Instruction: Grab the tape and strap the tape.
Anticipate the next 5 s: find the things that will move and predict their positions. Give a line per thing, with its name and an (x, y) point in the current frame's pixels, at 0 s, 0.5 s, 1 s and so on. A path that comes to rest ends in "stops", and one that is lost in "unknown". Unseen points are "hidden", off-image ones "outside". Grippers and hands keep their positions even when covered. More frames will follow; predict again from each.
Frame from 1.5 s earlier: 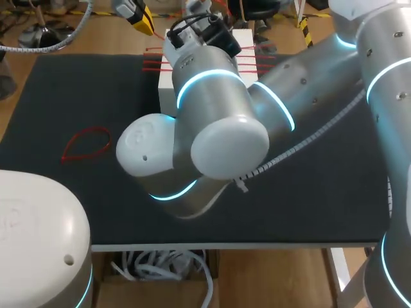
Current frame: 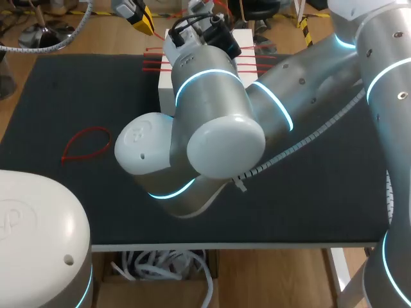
red zip tie: (200, 24) (198, 26) (196, 27) (194, 29) (192, 30) (191, 30) (189, 31) (186, 31) (186, 33) (193, 39) (202, 53)
robot's right gripper: (199, 3) (189, 8) (184, 10) (181, 12) (178, 13) (173, 16) (168, 18) (165, 20) (165, 20) (176, 14) outside

